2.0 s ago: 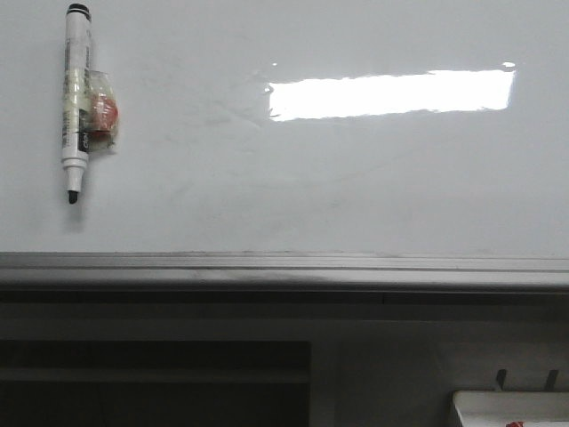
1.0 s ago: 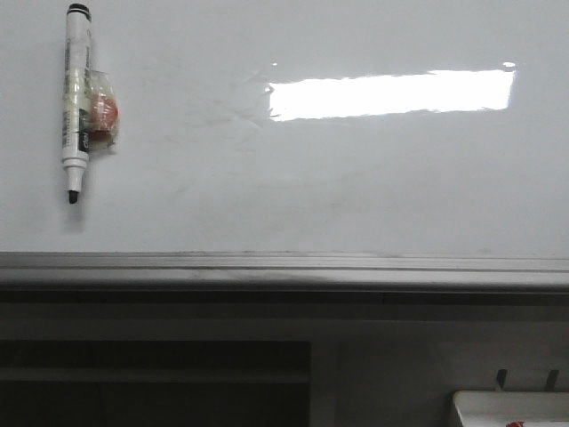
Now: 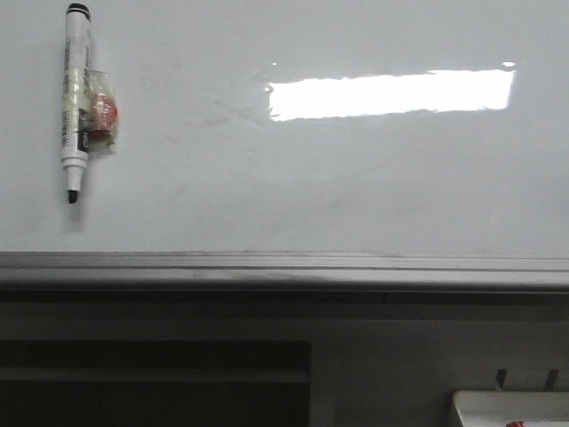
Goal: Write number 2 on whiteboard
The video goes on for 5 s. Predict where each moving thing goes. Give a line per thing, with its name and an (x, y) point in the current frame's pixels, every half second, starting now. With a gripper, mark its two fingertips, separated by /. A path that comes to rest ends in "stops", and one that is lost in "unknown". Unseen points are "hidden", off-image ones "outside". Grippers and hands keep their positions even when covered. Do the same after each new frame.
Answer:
black marker with taped red magnet: (79, 103) (79, 103) (79, 103) (79, 103) (119, 106) (174, 115) (235, 131) (255, 146) (252, 147) (247, 133) (243, 109)
left black gripper: outside outside outside (121, 126)/(92, 125) (142, 143)/(117, 136) (172, 169)/(152, 151) (208, 201)/(191, 165) (220, 221)/(205, 178) (214, 187)/(194, 134) (199, 133)/(173, 67) outside
right black gripper: outside outside outside outside outside outside (409, 71)/(394, 34) (324, 100)/(315, 70) (279, 122)/(272, 98) (284, 93)/(277, 69) (291, 61)/(284, 38)

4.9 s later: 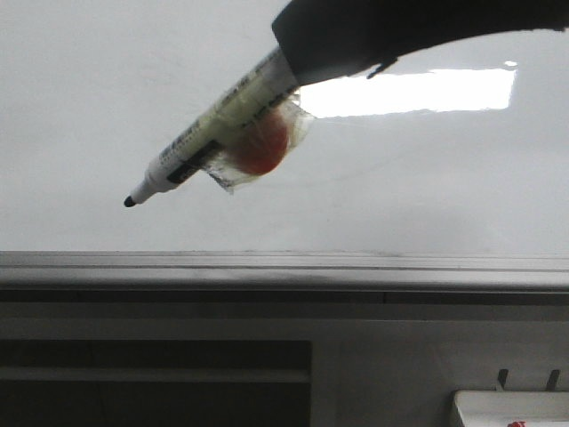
black marker with taped red magnet: (243, 109) (242, 109) (274, 106) (320, 89) (307, 51) (305, 32) (309, 20) (304, 42) (286, 115) (432, 120) (325, 26)
right black gripper: (292, 61)/(284, 37) (291, 62)/(284, 38) (317, 62)/(311, 40) (366, 53)/(363, 32) (349, 16)/(344, 6) outside outside outside (303, 101)/(299, 84) (460, 89)/(454, 69) outside

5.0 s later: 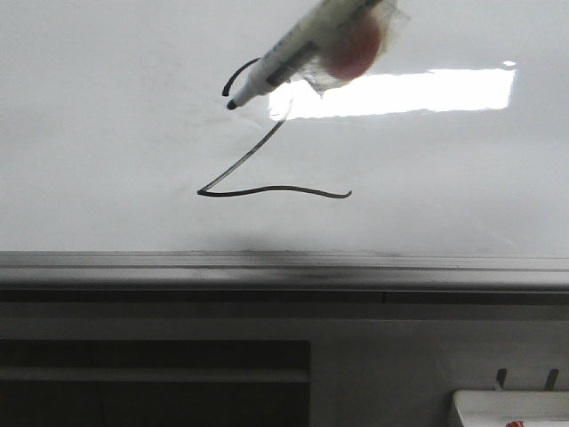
black marker with taped red magnet: (325, 26) (216, 47) (165, 64) (169, 72) (151, 63) (73, 85) (81, 92) (88, 99) (94, 105) stops
left black gripper: outside (25, 61)/(5, 11) (147, 179)/(117, 103) (162, 182)/(124, 129) (153, 165)/(113, 121) (98, 148)/(58, 132) (105, 144)/(66, 129) (112, 141)/(75, 127) (118, 138)/(82, 125) outside outside
right black gripper: outside (274, 0)/(254, 0) (214, 8)/(195, 0) (223, 14)/(188, 0) (249, 0)/(153, 0) outside outside outside outside outside outside

